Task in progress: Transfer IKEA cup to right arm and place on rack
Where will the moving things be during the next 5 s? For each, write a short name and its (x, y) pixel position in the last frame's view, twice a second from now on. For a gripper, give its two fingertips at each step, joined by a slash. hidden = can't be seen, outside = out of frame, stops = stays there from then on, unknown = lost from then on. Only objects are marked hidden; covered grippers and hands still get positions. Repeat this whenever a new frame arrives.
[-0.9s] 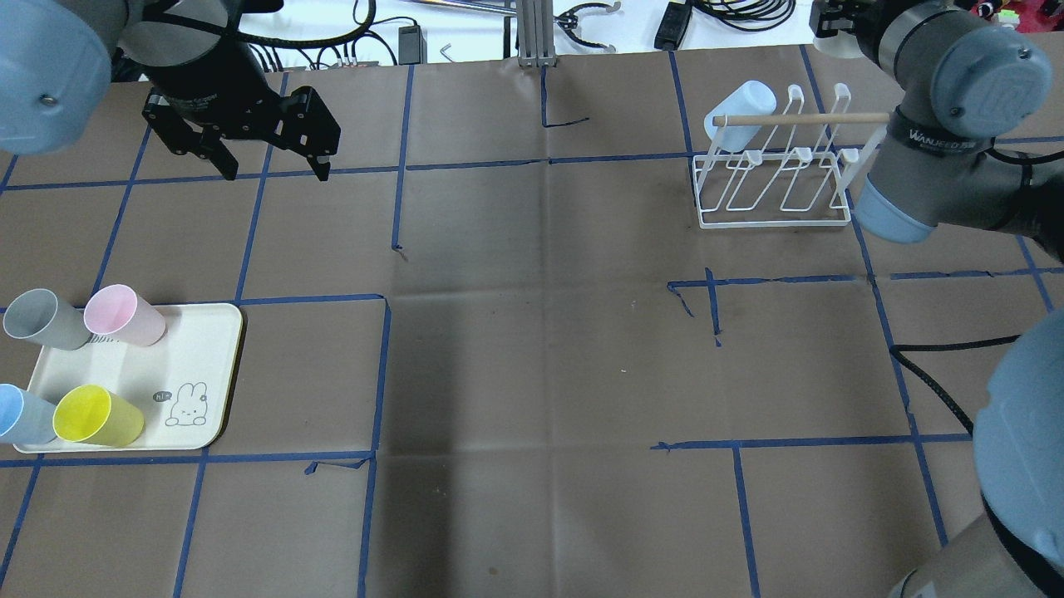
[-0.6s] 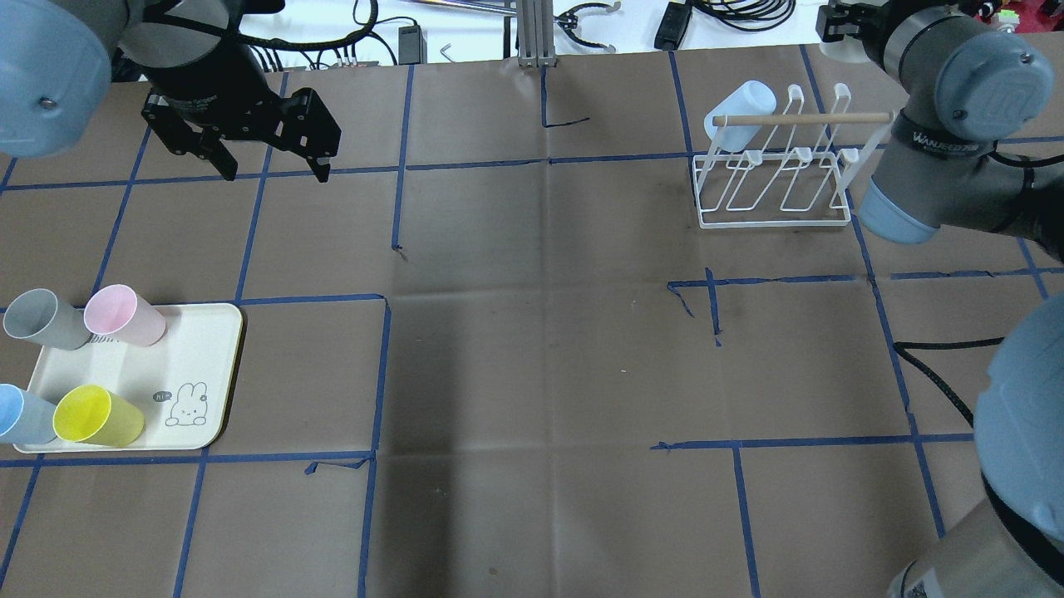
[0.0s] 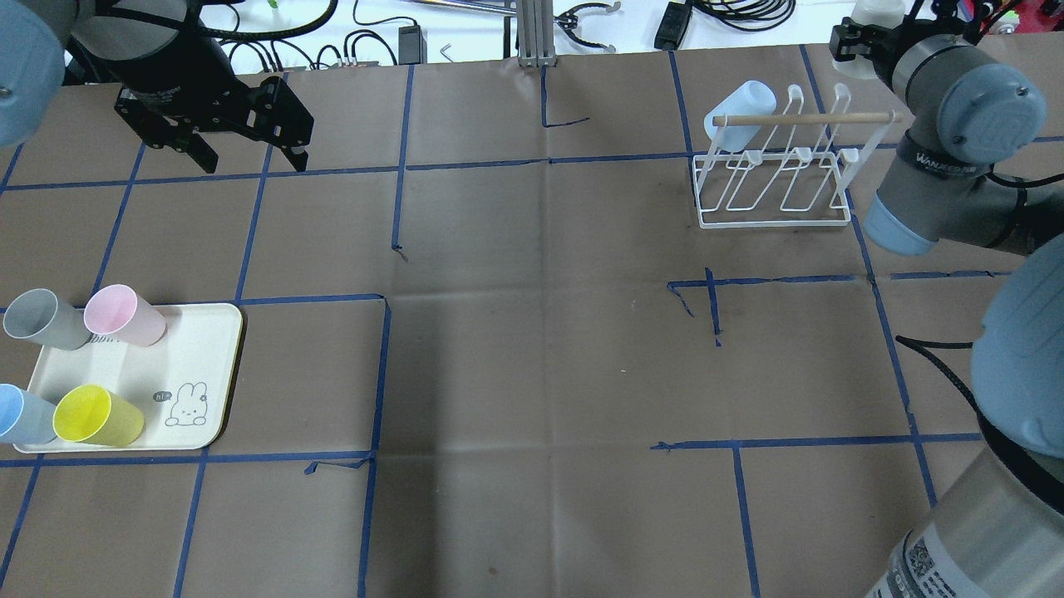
white cup: (863, 43) (857, 63) (847, 84) (835, 113) (835, 113) (835, 113) (835, 113) hidden hidden hidden hidden
robot's left gripper: (219, 167)/(301, 165) (232, 170)/(315, 168) (236, 171)/(319, 169) (236, 171)/(319, 169) (237, 171)/(320, 169) (239, 182)/(322, 178) stops
robot's right gripper: (848, 19)/(898, 16) (839, 40)/(889, 38) (831, 59)/(879, 57) (824, 62)/(888, 60) (824, 54)/(891, 52) (793, 12)/(863, 4) outside (725, 26)/(796, 18) (687, 111)/(755, 105) (697, 206)/(772, 200) (733, 233)/(820, 229)

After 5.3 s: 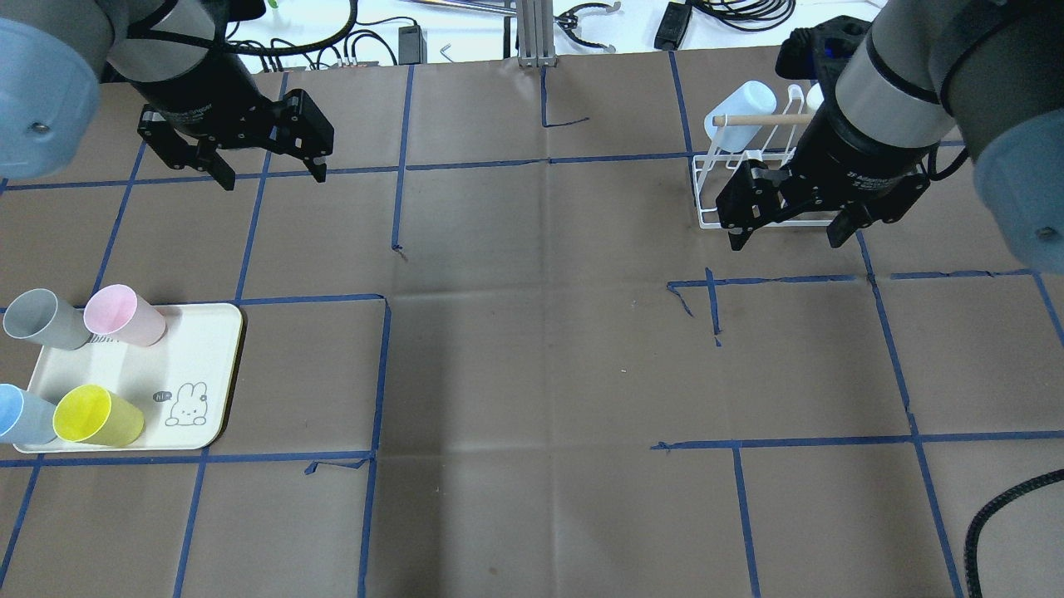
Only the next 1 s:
robot's right gripper: (736, 241)/(825, 239) (736, 233)/(825, 231) (737, 213)/(826, 211)

